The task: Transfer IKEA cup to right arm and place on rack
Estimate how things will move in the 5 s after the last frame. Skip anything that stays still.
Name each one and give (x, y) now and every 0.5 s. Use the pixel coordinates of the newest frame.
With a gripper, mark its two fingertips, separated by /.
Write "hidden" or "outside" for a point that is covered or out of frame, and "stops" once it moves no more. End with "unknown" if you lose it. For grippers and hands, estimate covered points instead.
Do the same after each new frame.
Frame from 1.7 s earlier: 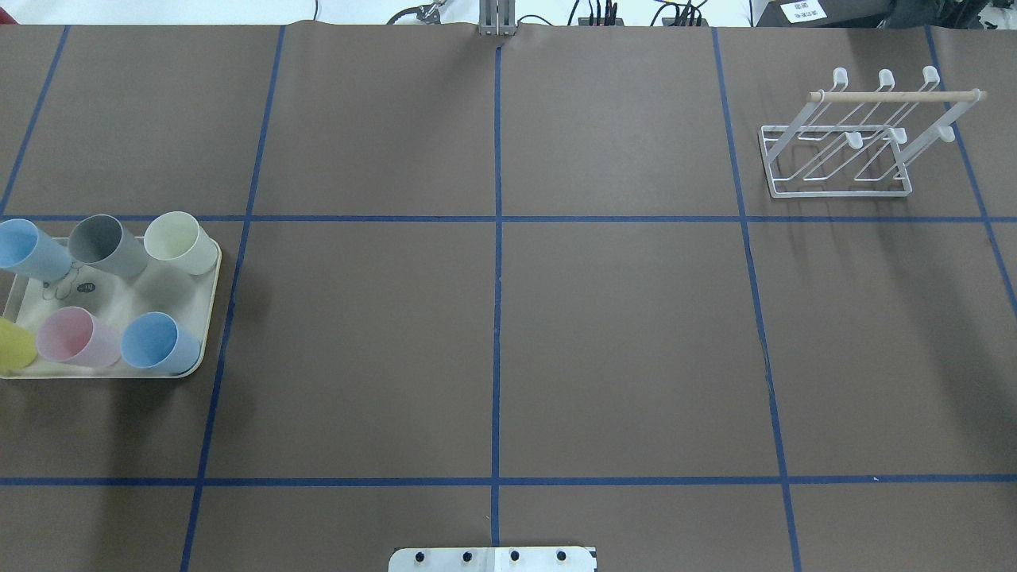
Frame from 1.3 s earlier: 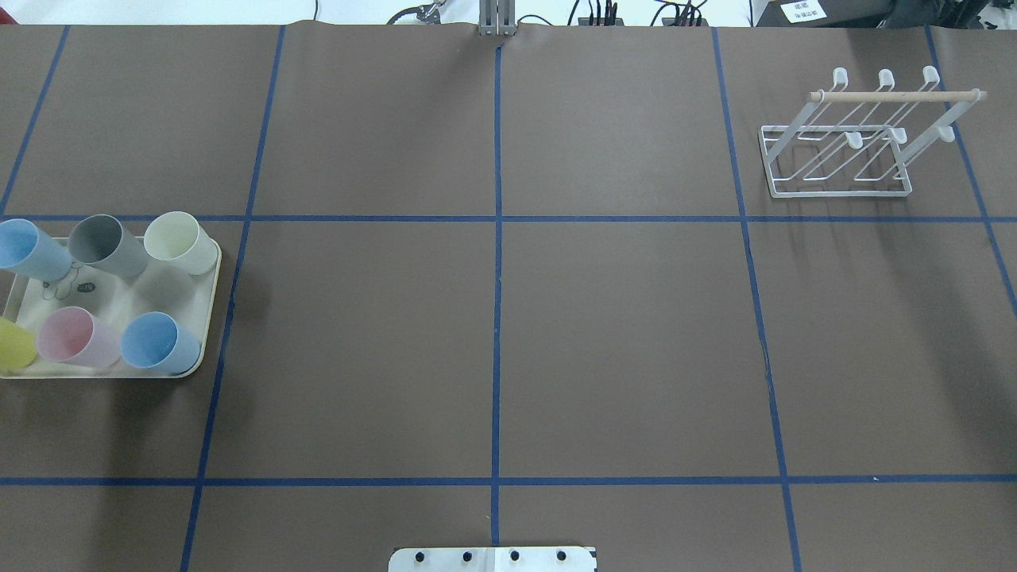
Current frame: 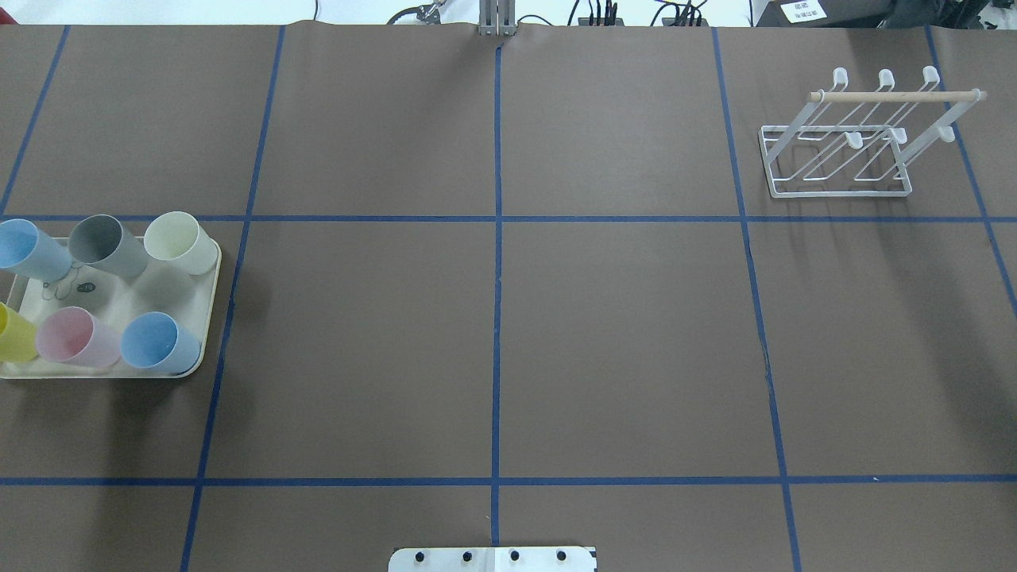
yellow plastic cup: (6, 332) hidden hidden hidden hidden hidden (79, 122) (187, 109) (269, 106) (370, 128) (464, 138)
robot's left gripper: outside outside outside outside outside outside (71, 135)/(73, 134) (167, 126)/(168, 125) (251, 126)/(252, 125) (355, 153)/(356, 151) (450, 163)/(450, 162)

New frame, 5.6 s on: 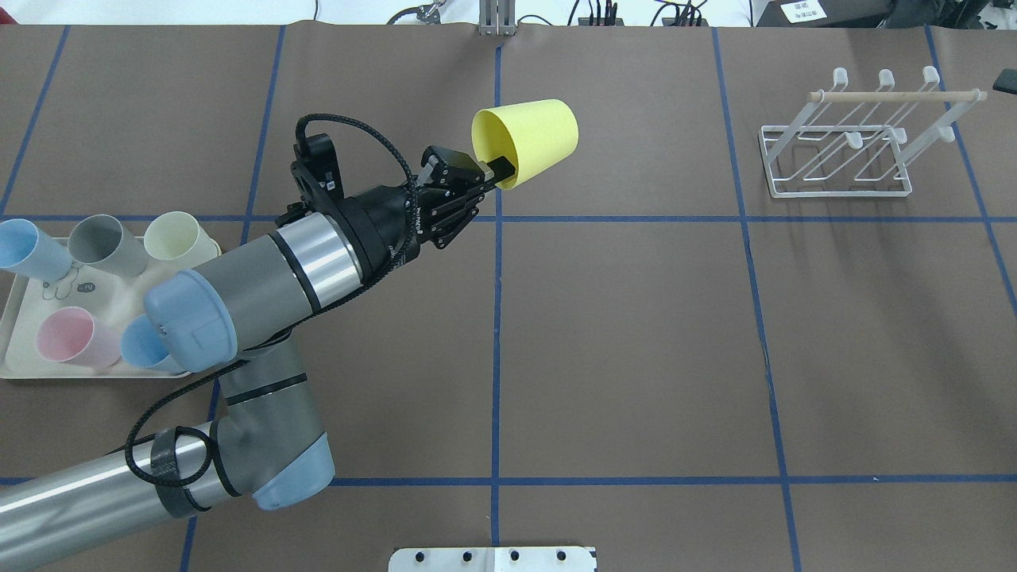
yellow plastic cup: (526, 141) (578, 141) (609, 137) (640, 133) (654, 129) (630, 115) (561, 71) (527, 52) (493, 33) (499, 37) (505, 46)
robot's left gripper: (509, 167)/(510, 166) (561, 170)/(561, 169) (588, 164)/(588, 162) (623, 165)/(624, 163) (634, 161)/(634, 159) (614, 150)/(615, 148) (540, 97)/(539, 95) (490, 80)/(489, 78) (487, 72)/(487, 70) (493, 79)/(493, 77) (500, 88)/(499, 86)
robot's right gripper: outside/(997, 75) (954, 13)/(925, 81) (905, 19)/(875, 90) (846, 27)/(818, 97) (806, 42)/(781, 112) (745, 52)/(722, 122) (681, 32)/(666, 106) (601, 10)/(597, 90) (550, 21)/(555, 99) (547, 20)/(553, 99) (551, 9)/(555, 90)

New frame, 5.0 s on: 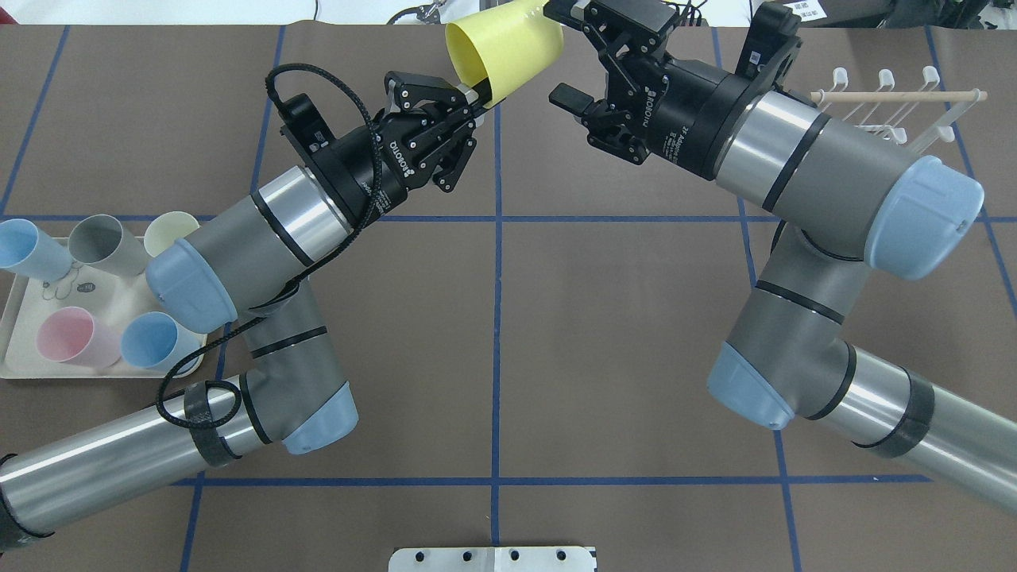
yellow plastic cup: (505, 46) (523, 55) (535, 58) (540, 63) (541, 64) (543, 67) (548, 69) (549, 73) (548, 77) (556, 68) (584, 36)
robot's left gripper: (501, 89)/(500, 87) (518, 92)/(518, 90) (528, 96)/(528, 94) (531, 101)/(531, 99) (532, 102)/(531, 99) (534, 106)/(534, 104) (541, 107)/(540, 105) (543, 108)/(542, 106) (541, 123)/(537, 99) (531, 149)/(518, 79) (526, 147)/(513, 75)
robot's right gripper: (551, 9)/(555, 89) (555, 8)/(558, 87) (555, 9)/(559, 88) (559, 5)/(562, 84) (560, 7)/(564, 84) (560, 9)/(564, 86) (559, 9)/(563, 86) (557, 12)/(562, 88) (550, 25)/(555, 78) (554, 21)/(559, 74) outside/(591, 35)

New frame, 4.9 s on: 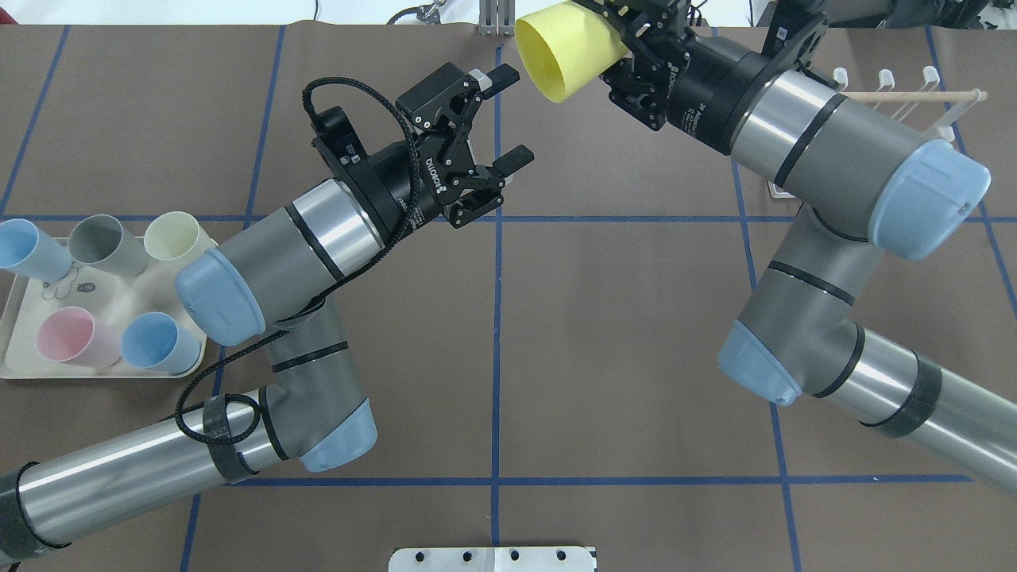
yellow plastic cup: (572, 46) (618, 6) hidden hidden hidden hidden (997, 9) (993, 24) (977, 27) (960, 31) (946, 35)
robot's left gripper: (528, 147)/(514, 75) (511, 147)/(507, 84) (499, 124)/(523, 69) (451, 89)/(500, 36) (355, 43)/(412, 2) (293, 50)/(352, 21) (282, 60)/(341, 33) stops
robot's right gripper: outside/(581, 45) outside outside outside outside outside outside outside outside (946, 1)/(998, 4) (932, 8)/(983, 10)

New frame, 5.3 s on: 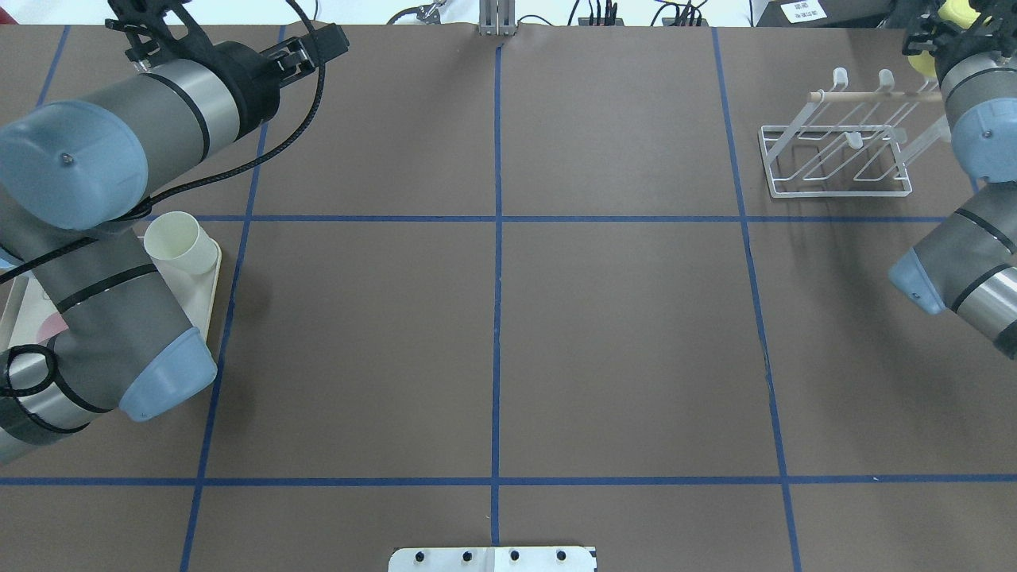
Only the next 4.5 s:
yellow plastic cup: (944, 38) (941, 42) (938, 46) (916, 74) (900, 95) stops
robot's left gripper: (281, 64)/(340, 38) (281, 64)/(340, 37) (282, 64)/(340, 38) (283, 65)/(341, 39) (283, 64)/(341, 38) (271, 51)/(330, 23) (207, 24)/outside (95, 25)/(156, 5) outside/(56, 89) outside
robot's right gripper: (930, 12)/(981, 14) (927, 19)/(978, 21) (925, 25)/(975, 26) (922, 31)/(979, 33) (917, 32)/(984, 34) (912, 17)/(983, 19) outside outside (957, 1)/outside (935, 4)/(981, 36)

